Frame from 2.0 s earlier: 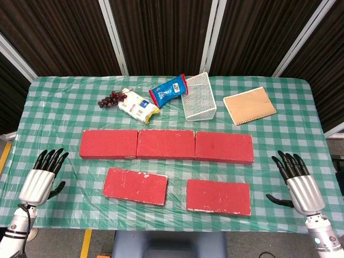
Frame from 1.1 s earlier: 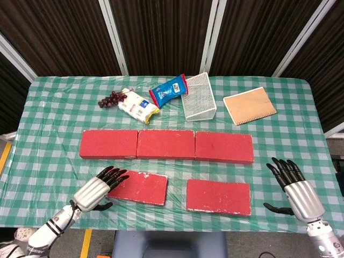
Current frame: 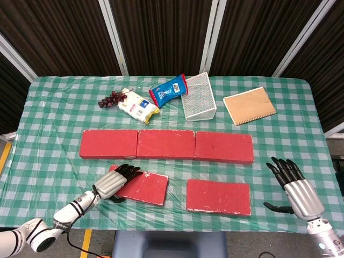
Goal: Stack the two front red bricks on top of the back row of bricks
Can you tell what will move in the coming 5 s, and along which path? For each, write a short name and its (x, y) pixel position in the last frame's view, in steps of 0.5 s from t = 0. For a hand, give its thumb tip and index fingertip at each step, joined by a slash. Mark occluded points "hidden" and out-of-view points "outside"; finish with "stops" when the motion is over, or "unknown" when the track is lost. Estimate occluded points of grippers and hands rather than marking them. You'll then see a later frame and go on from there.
red brick: (136, 185) (135, 186) (132, 169) (130, 145) (136, 139) stops
left robot hand: (125, 199)/(142, 173) (124, 200)/(141, 172) (121, 185)/(136, 154) (121, 162)/(133, 131) (129, 154)/(141, 125) (130, 156)/(142, 127) (130, 156)/(141, 127) (130, 156)/(141, 127) (130, 156)/(141, 127) (128, 158)/(140, 129) (94, 183)/(103, 153)
right robot hand: (264, 203)/(267, 163) (263, 203)/(266, 164) (263, 203)/(266, 164) (263, 201)/(266, 162) (263, 198)/(266, 160) (263, 198)/(266, 159) (263, 198)/(267, 159) (264, 198)/(267, 159) (264, 198)/(267, 159) (260, 200)/(263, 161) (234, 212)/(230, 174)

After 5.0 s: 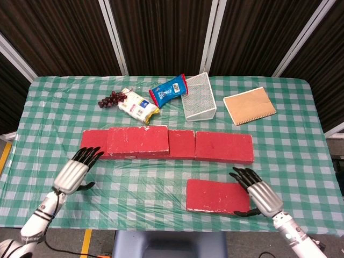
red brick: (218, 197) (218, 197) (218, 197) (219, 184) (207, 152) (209, 138) (207, 137) (203, 138) (202, 140) stops
left robot hand: (94, 183)/(103, 153) (84, 192)/(92, 162) (83, 191)/(90, 161) (82, 191)/(89, 160) (79, 188)/(85, 158) stops
right robot hand: (234, 212)/(230, 174) (218, 216)/(211, 180) (214, 213)/(209, 181) (215, 200)/(211, 168) (206, 168)/(198, 135) (207, 153)/(200, 122) (204, 150)/(197, 121) (201, 151)/(194, 123) (198, 153)/(192, 124) stops

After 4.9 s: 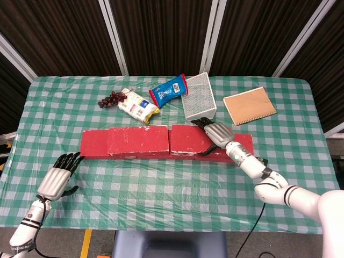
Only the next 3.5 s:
right robot hand: (198, 154)/(191, 122) (198, 154)/(191, 123) (201, 155)/(192, 124) (222, 153)/(217, 119) (237, 154)/(235, 124) (236, 157)/(235, 135) (228, 157)/(228, 135) (230, 157)/(229, 135)

